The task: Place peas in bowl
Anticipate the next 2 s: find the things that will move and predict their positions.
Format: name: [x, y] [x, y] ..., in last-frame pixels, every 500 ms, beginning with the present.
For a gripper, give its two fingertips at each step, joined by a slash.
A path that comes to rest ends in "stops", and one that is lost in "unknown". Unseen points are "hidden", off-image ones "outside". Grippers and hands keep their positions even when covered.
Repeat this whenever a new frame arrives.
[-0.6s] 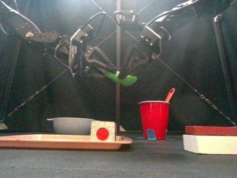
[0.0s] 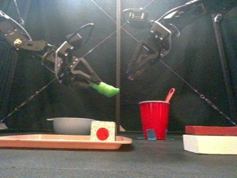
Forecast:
green pea pod: [105, 89] [85, 97] [81, 113] [79, 122] hidden
left gripper: [100, 83]/[96, 87] [80, 91]/[76, 94] [76, 108]/[72, 109] [76, 115]/[72, 116] [78, 114]/[73, 117]
right gripper: [128, 73]/[130, 79] [140, 66]/[140, 75] [144, 66]/[143, 76] stops

